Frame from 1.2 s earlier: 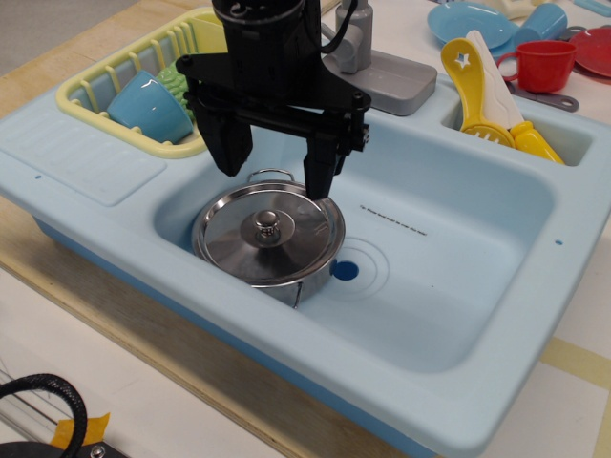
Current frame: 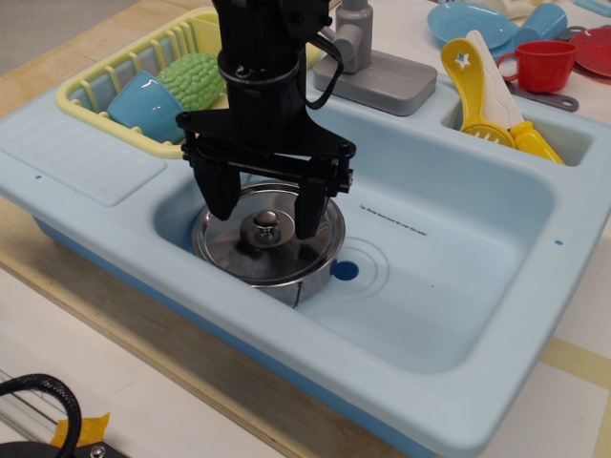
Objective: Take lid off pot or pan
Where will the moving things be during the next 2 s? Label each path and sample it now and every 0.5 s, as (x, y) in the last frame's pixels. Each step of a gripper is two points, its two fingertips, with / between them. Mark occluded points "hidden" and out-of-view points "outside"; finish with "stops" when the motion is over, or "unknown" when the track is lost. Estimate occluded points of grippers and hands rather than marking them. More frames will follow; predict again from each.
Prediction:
round steel lid: (268, 233) (269, 232) (266, 235) (278, 224) (337, 213)
black robot gripper: (222, 219)/(305, 237) (238, 220)/(293, 234) (251, 225)/(281, 233) (263, 212)/(295, 219) (320, 203)/(353, 209)

